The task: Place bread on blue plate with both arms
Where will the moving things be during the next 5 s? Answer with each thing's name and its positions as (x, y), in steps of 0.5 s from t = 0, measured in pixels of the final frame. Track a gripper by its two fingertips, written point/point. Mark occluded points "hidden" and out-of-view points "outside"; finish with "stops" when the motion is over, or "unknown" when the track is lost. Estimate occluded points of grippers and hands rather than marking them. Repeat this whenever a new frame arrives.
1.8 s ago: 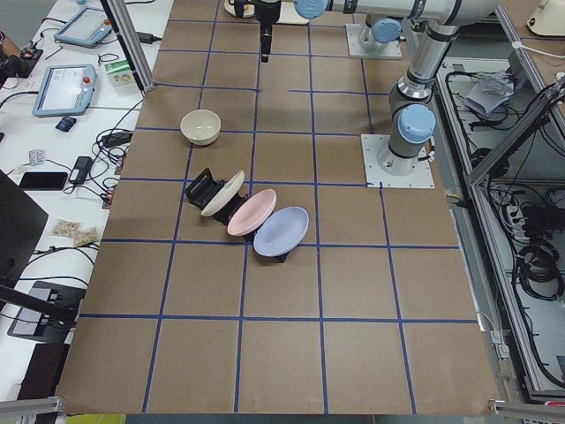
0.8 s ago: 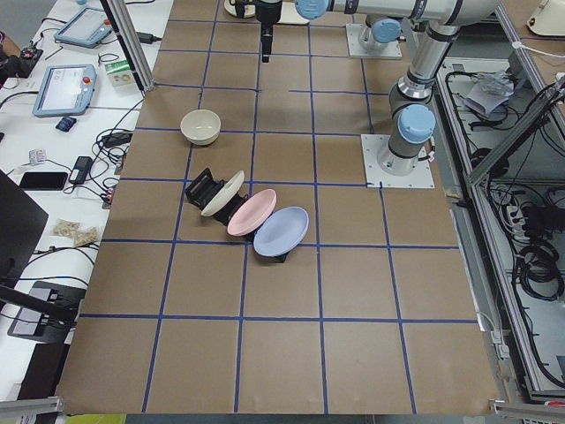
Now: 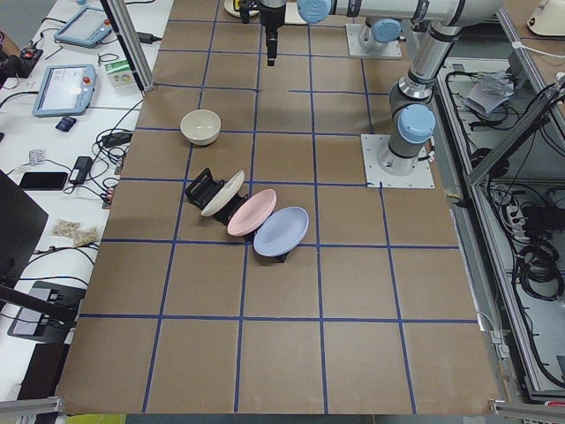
robot's left gripper: (271, 67)/(270, 50) (269, 71)/(268, 54) (266, 94)/(259, 77) (275, 142)/(259, 124) (297, 204)/(274, 187) (309, 237)/(286, 221) (310, 247)/(286, 232) (308, 250)/(287, 236) (306, 251)/(289, 239) (300, 248)/(293, 243) (297, 245)/(297, 245)

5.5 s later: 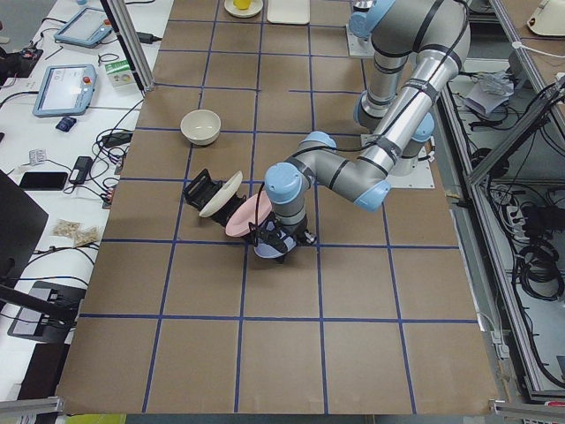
blue plate: (279, 234) (287, 232) (286, 211) (264, 166) (241, 123) (241, 104) (240, 86) (247, 84) (251, 84) stops
yellow ridged bread: hidden hidden hidden hidden hidden hidden (275, 1) (264, 7) (255, 23) (249, 42) (250, 62)
robot's left gripper: (299, 242)/(299, 242) (308, 237)/(308, 237) (320, 222)/(320, 222) (284, 175)/(284, 175) (247, 135)/(247, 135) (245, 107)/(245, 107) (253, 95)/(253, 95) (260, 96)/(260, 96) (262, 99)/(255, 89) (247, 91)/(237, 73) (243, 76)/(237, 58)
robot's right gripper: outside outside outside outside outside outside (273, 1)/(273, 0) (267, 11)/(267, 10) (256, 29)/(256, 28) (250, 46)/(250, 45) (251, 68)/(251, 67)

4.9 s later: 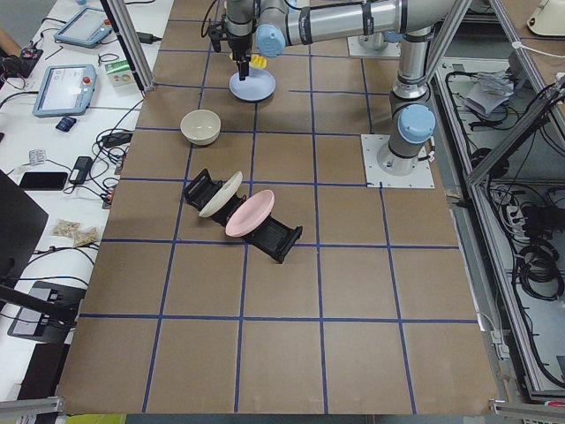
yellow ridged bread: (249, 60) (254, 73) (255, 76) stops
robot's left gripper: (242, 80)/(236, 62) (248, 66)/(244, 49) (252, 61)/(248, 45) (254, 62)/(250, 46) (254, 59)/(250, 43) (259, 50)/(257, 34) (255, 51)/(254, 35) (245, 52)/(242, 34) (248, 57)/(247, 39) (255, 58)/(253, 40) (258, 58)/(256, 40)
robot's right gripper: (250, 64)/(250, 63) (256, 78)/(256, 77) (257, 83)/(257, 78) (251, 77)/(253, 65) (248, 41)/(251, 30) outside outside stops

